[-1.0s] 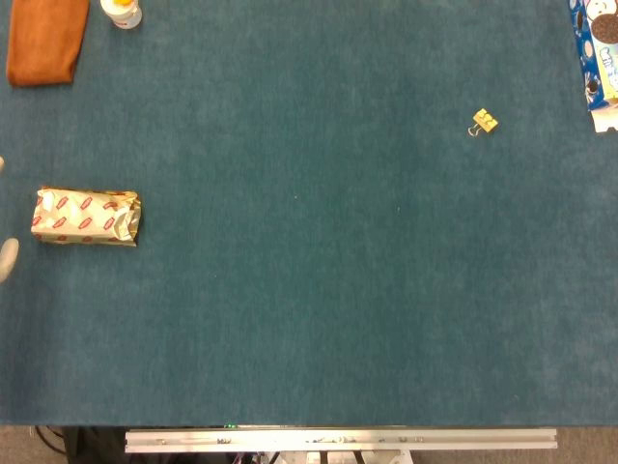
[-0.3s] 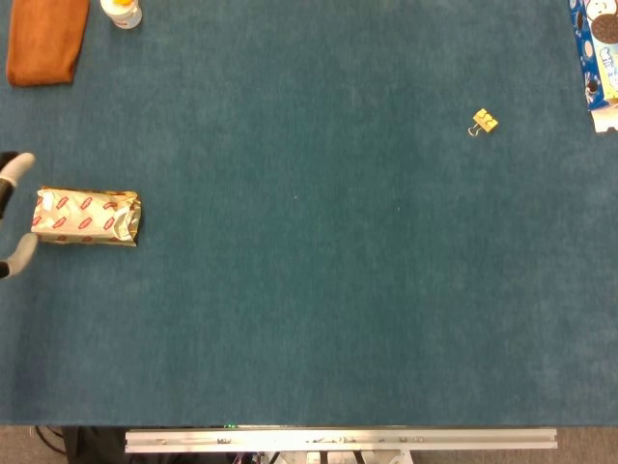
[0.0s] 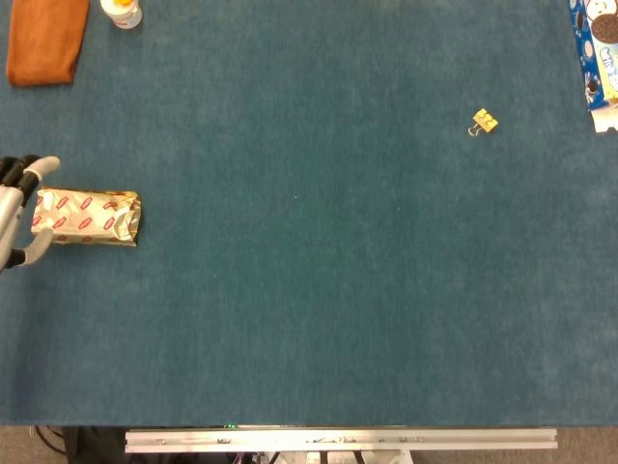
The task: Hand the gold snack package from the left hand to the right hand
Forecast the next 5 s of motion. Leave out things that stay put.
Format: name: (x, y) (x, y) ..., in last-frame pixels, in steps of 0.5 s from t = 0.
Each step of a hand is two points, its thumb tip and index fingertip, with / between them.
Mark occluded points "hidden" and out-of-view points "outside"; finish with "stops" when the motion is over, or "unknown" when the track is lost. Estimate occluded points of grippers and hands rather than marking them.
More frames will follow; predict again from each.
gold snack package: (87, 217) (87, 217) (87, 217) (88, 217) (99, 215) (118, 208) (173, 205) (242, 213) (271, 214) (287, 221) (301, 228)
left robot hand: (48, 232)/(57, 161) (44, 242)/(50, 169) (51, 243)/(56, 181) (56, 239)/(63, 188) (67, 236)/(72, 190) (86, 230)/(91, 186) (139, 228)/(147, 181) (206, 235)/(213, 184) (233, 239)/(241, 186) (251, 245)/(259, 191) (266, 252)/(273, 198)
right robot hand: outside outside outside outside outside outside (571, 210)/(553, 118) (448, 232)/(405, 156) (393, 238)/(336, 180) (351, 238)/(297, 189) (323, 237)/(294, 207)

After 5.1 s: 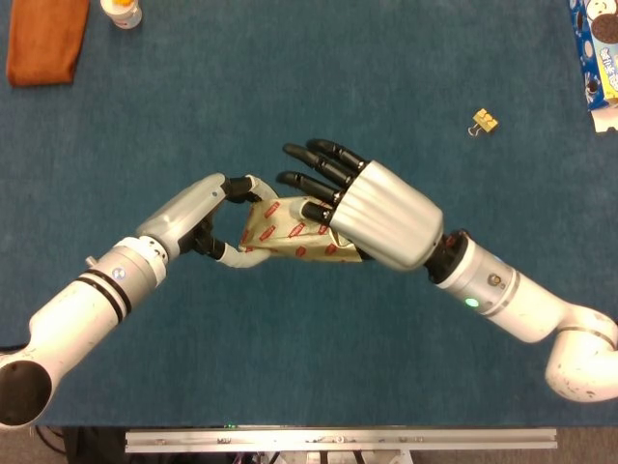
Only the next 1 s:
gold snack package: (304, 229) (309, 227) (355, 218)
left robot hand: (268, 253)/(276, 199) (259, 244)/(270, 181) (221, 225)/(230, 153)
right robot hand: (318, 237)/(295, 211) (324, 232)/(306, 208) (377, 224)/(358, 200)

